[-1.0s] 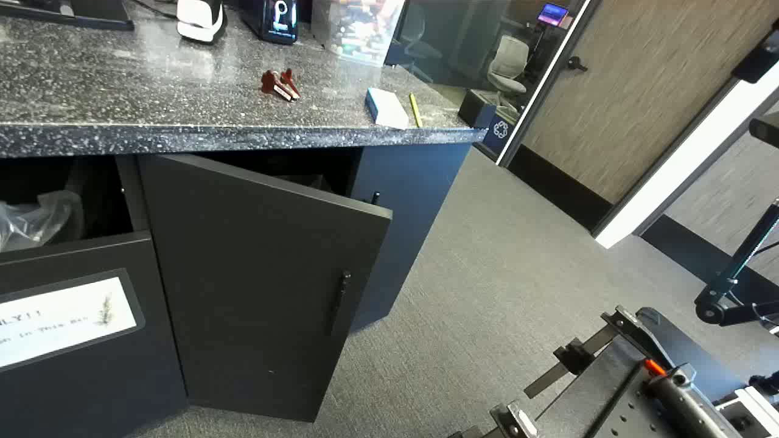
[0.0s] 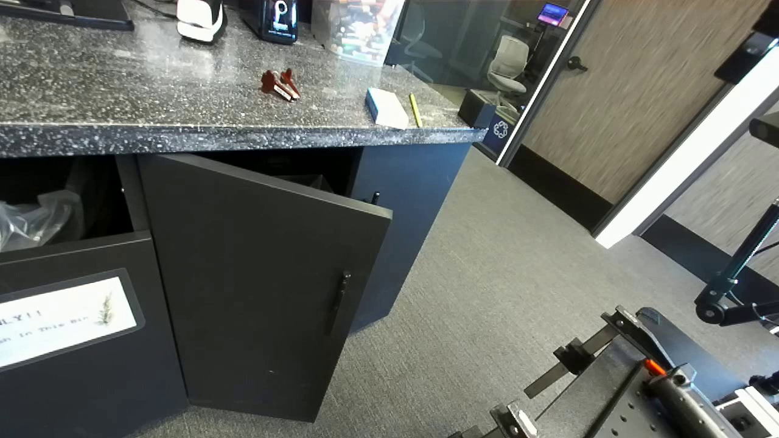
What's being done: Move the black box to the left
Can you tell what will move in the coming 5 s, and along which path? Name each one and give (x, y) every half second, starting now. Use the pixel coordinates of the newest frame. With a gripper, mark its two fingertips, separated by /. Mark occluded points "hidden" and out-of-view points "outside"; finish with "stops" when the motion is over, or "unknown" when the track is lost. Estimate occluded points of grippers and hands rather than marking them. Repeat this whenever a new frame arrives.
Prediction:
black box: (476, 109) (476, 109) (476, 109) (476, 109) (476, 109) (476, 109) (476, 108) (463, 79) (400, 7) (306, 17) (263, 61)
gripper: (738, 76)/(732, 79) (638, 84)/(618, 86) (593, 90)/(567, 90) (554, 97)/(525, 89) (509, 96)/(478, 86) (502, 110)/(468, 100) (499, 119)/(477, 115) (488, 92)/(469, 89) (425, 4)/outside outside (302, 82)/(276, 79)

